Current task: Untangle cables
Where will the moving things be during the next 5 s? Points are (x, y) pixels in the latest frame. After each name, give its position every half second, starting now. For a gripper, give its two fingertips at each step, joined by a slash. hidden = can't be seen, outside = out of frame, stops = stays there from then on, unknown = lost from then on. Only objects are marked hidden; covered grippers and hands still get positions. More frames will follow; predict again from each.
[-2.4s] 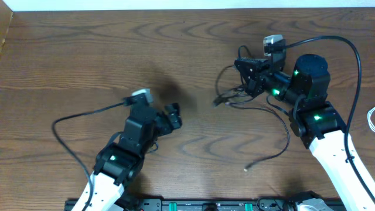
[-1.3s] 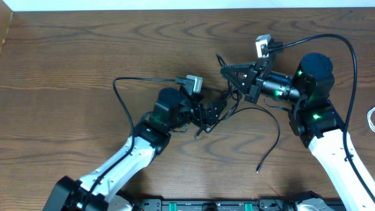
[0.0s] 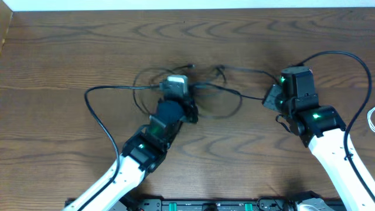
long black cable: (226, 85) (240, 99) (229, 95) (238, 97) (237, 102) (247, 110) (249, 120) stops
short black cable: (179, 93) (201, 115) (186, 104) (169, 95) (152, 96) (127, 96) (150, 93) (164, 94) (168, 95) (169, 94) (171, 93)
robot's left gripper: (193, 89)/(194, 89) (178, 90)/(179, 90) (152, 80)/(153, 80) (130, 76)/(131, 76) (107, 83)/(108, 82) (87, 93)/(88, 92) (130, 72)/(130, 72) (145, 73)/(146, 74) stops
robot's right gripper: (277, 93)/(277, 93) (303, 103)/(303, 103) (314, 108)/(314, 108) (340, 119)/(340, 119) (347, 126)/(347, 126) (351, 125)/(351, 125) (294, 95)/(298, 98) (241, 98)/(247, 98) (218, 104)/(226, 101) (201, 104)/(211, 97) (196, 107)/(203, 102)

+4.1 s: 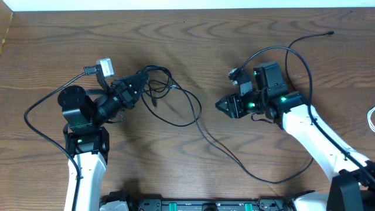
short black cable: (168, 95) (170, 94) (171, 93) (182, 90) (196, 86) (191, 89) (179, 93) (185, 97) (189, 101) (189, 107) (188, 110)
robot's left gripper: (146, 74)/(147, 74) (147, 74)/(147, 74) (148, 73)/(148, 73) (150, 75)/(150, 74) (143, 74)/(144, 74) (137, 75)/(137, 74) (132, 76)/(132, 75) (149, 75)/(149, 75) (154, 79)/(154, 79) stops
robot's right gripper: (216, 105)/(224, 102) (199, 103)/(208, 96) (198, 107)/(200, 106) (250, 89)/(250, 89) (290, 91)/(290, 91) (238, 76)/(238, 76) (219, 100)/(219, 100) (222, 87)/(224, 86) (211, 100)/(230, 89) (192, 110)/(204, 99) (183, 106)/(196, 97)

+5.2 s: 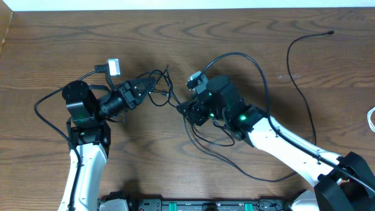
long black cable: (248, 118) (248, 110) (249, 102) (249, 94) (257, 94) (265, 94) (267, 94) (267, 94) (267, 95) (269, 96) (271, 100)
short black cable: (187, 110) (187, 108) (187, 106) (186, 104) (195, 103) (203, 101) (205, 101) (205, 101) (205, 101) (206, 102) (207, 99)
robot's left gripper: (154, 79)/(154, 79) (155, 77)/(156, 77) (149, 77)/(150, 77) (132, 78)/(132, 78) (123, 77)/(123, 77) (149, 81)/(152, 81) (181, 84)/(194, 79) (192, 83)/(203, 72) (200, 79)/(203, 74) (202, 59)/(202, 59) (184, 55)/(184, 56)
robot's right gripper: (178, 107)/(190, 98) (193, 99)/(193, 99) (225, 75)/(225, 75) (263, 80)/(263, 80) (287, 83)/(287, 83) (270, 81)/(270, 81) (270, 82)/(270, 82) (270, 83)/(270, 83) (270, 84)/(270, 84) (270, 94)/(270, 94) (292, 102)/(292, 102)

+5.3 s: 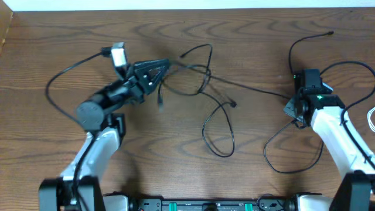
long black cable: (272, 103) (288, 110) (279, 98) (271, 84) (273, 87) (274, 89) (273, 92) (271, 96) (273, 106) (273, 111) (272, 111)
short black cable: (208, 97) (224, 118) (224, 118) (224, 115) (224, 116) (224, 117) (224, 117) (224, 117) (219, 114) (208, 110) (201, 110)
robot's left gripper: (167, 62)/(167, 63) (111, 61)/(111, 61) (124, 67)/(124, 68) (159, 73)/(160, 76) (191, 87)/(203, 85) (196, 89)/(216, 89) (206, 94)/(221, 94) (208, 95)/(220, 95) (212, 95)/(213, 95) (190, 77)/(190, 77) (169, 77)/(170, 77)
robot's right gripper: (303, 113)/(303, 113) (328, 120)/(328, 120) (283, 55)/(283, 55) (285, 57)/(285, 57) (284, 63)/(284, 63) (283, 66)/(283, 66) (275, 72)/(275, 72) (268, 82)/(268, 82) (262, 105)/(262, 105) (268, 113)/(268, 113) (271, 113)/(272, 115)

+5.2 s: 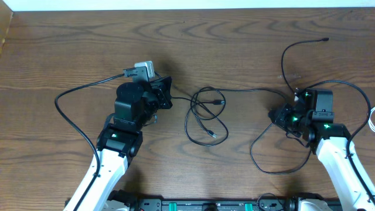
long black cable: (272, 111) (273, 111) (273, 111) (273, 111) (274, 112) (274, 112) (268, 109) (260, 109) (261, 110) (262, 111) (266, 110)
short black cable: (200, 111) (198, 108) (202, 110) (207, 112) (214, 116) (215, 117) (213, 115) (209, 115) (212, 116) stops
robot's left gripper: (170, 78)/(170, 78) (170, 73)/(171, 73) (186, 68)/(187, 68) (192, 76)/(193, 76) (195, 95)/(196, 95) (196, 90)/(197, 90) (192, 91)/(193, 91) (196, 95)/(197, 95) (210, 95)/(211, 95) (202, 95)/(203, 95) (178, 98)/(192, 99)
robot's right gripper: (269, 112)/(274, 116) (262, 109)/(282, 124) (262, 109)/(282, 124) (262, 109)/(282, 124) (281, 105)/(304, 120) (276, 102)/(298, 118) (243, 95)/(255, 107) (219, 103)/(233, 111) (219, 95)/(230, 103) (254, 117)/(254, 117) (264, 102)/(277, 112)

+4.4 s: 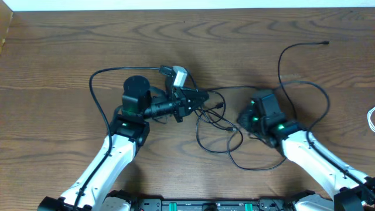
short black cable: (214, 117) (213, 119) (212, 120) (212, 120) (212, 120) (212, 120) (211, 118) (210, 116) (208, 111) (207, 107) (208, 107)
robot's left gripper: (207, 95)/(208, 96) (180, 98)/(193, 99) (175, 98)/(189, 99) (172, 101)/(181, 101) (172, 101)/(180, 101) (172, 102)/(180, 102) (172, 102)/(180, 102) (172, 102)/(180, 102) (172, 104)/(179, 104) (178, 92)/(184, 91) (184, 89)/(189, 87)
robot's right gripper: (243, 117)/(243, 118) (273, 101)/(283, 112) (232, 96)/(243, 99) (201, 104)/(210, 105) (191, 107)/(199, 107) (195, 104)/(202, 105) (194, 107)/(194, 107) (199, 80)/(199, 80) (190, 73)/(190, 73) (191, 75)/(191, 75) (191, 76)/(191, 76)

